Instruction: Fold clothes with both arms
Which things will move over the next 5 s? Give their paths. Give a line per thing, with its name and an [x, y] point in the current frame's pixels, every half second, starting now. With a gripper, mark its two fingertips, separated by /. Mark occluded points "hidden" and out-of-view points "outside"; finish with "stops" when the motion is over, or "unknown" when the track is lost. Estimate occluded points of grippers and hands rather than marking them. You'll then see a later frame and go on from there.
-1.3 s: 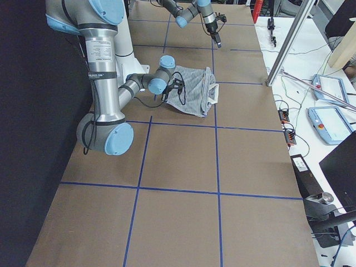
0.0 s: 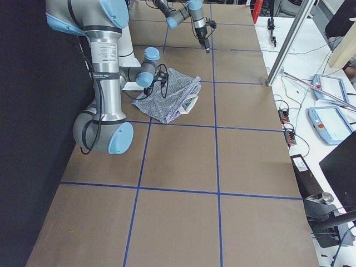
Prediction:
striped shirt: [169, 95] [168, 95] [168, 95] [168, 96] [168, 96] [168, 96] [170, 95] [182, 88] [195, 81] [204, 77] [207, 76]
robot's left gripper: [198, 51]/[203, 55] [174, 59]/[181, 64] [169, 66]/[175, 71] [167, 66]/[174, 72] [168, 68]/[172, 72] [170, 71]/[170, 71] [178, 67]/[178, 67] [195, 61]/[195, 61] [215, 59]/[215, 59] [232, 59]/[232, 59] [238, 53]/[240, 57]
robot's right gripper: [157, 83]/[153, 93] [180, 71]/[175, 83] [184, 69]/[180, 81] [185, 69]/[180, 81] [185, 68]/[180, 81] [186, 68]/[181, 81] [186, 68]/[182, 81] [187, 68]/[182, 81] [188, 69]/[184, 82] [189, 70]/[184, 83] [190, 72]/[185, 84]

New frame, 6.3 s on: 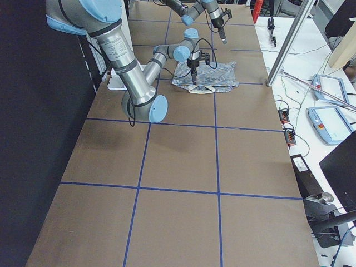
robot's right gripper: [192, 76]/[193, 84] [180, 76]/[181, 83] [178, 78]/[179, 84] [178, 80]/[179, 86] [178, 82]/[179, 88] [180, 85]/[180, 90] [175, 88]/[176, 94] [179, 78]/[181, 84] [181, 78]/[183, 84] [181, 81]/[183, 86] [180, 83]/[182, 89]

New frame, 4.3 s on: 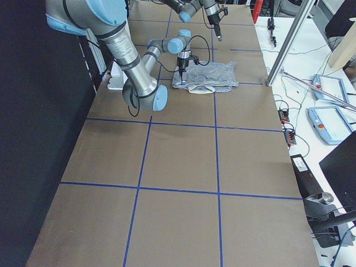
robot's right gripper: [181, 80]/[183, 85] [180, 83]/[182, 88] [180, 87]/[181, 92] [178, 90]/[179, 96] [180, 83]/[182, 90] [182, 77]/[184, 85] [182, 80]/[183, 85] [184, 81]/[185, 85] stops

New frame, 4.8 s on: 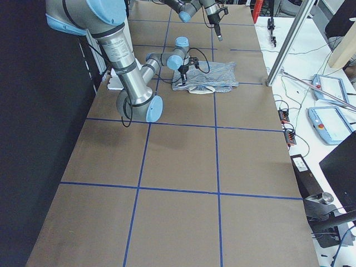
robot's left gripper: [221, 38]/[221, 41] [221, 38]/[221, 42] [221, 38]/[221, 42] [221, 38]/[221, 42] [222, 35]/[222, 38] [223, 33]/[223, 36] [223, 33]/[224, 36] [224, 33]/[224, 37] [217, 39]/[219, 42] [195, 52]/[200, 55] [179, 60]/[185, 64]
robot's right gripper: [184, 84]/[184, 84] [182, 84]/[182, 84] [182, 87]/[183, 89] [195, 80]/[198, 89] [209, 81]/[212, 89] [213, 82]/[215, 89] [217, 91]/[221, 98] [228, 99]/[232, 107] [223, 83]/[226, 93] [206, 72]/[206, 83] [202, 70]/[201, 81]

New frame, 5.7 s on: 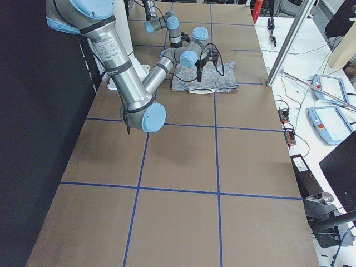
robot's right gripper: [200, 71]/[199, 82] [200, 71]/[199, 82] [200, 71]/[199, 82] [200, 71]/[199, 82] [198, 71]/[195, 81] [187, 73]/[181, 82] [182, 77]/[174, 84] [184, 77]/[175, 83] [182, 79]/[173, 85] [183, 81]/[174, 86] [183, 82]/[173, 87]

